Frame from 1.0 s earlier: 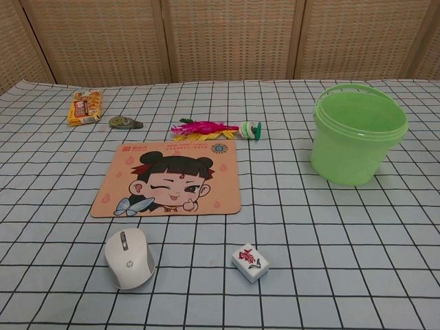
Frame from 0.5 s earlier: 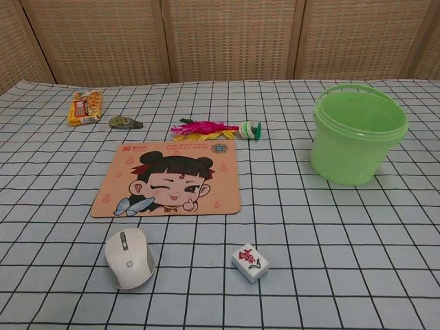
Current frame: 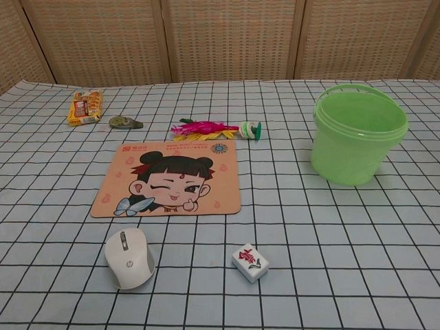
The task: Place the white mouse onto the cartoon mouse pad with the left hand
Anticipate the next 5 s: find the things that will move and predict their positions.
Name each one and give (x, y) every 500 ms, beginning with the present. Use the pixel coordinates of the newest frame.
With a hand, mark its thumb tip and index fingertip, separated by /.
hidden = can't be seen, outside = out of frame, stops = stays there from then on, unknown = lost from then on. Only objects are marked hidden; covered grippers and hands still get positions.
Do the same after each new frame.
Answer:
white computer mouse: (129, 258) (129, 258) (129, 258) (129, 258) (129, 258) (128, 258) (132, 235) (132, 197) (155, 164) (179, 169) (168, 171)
silver and black robot hand: outside (10, 209)/(72, 136) (55, 236)/(122, 190) (87, 253)/(149, 213) (106, 266)/(163, 233) (108, 273)/(153, 249) (115, 253)/(153, 227) (117, 210)/(153, 192) (142, 177)/(173, 162) (164, 176)/(197, 166) (153, 178)/(192, 165)

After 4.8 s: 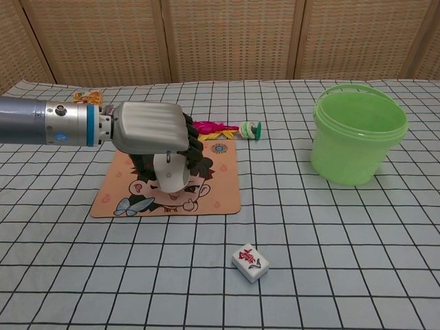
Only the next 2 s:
silver and black robot hand: (156, 177)/(188, 168) (148, 179)/(197, 159) (143, 166)/(199, 154) (87, 165)/(131, 109) (42, 164)/(76, 73)

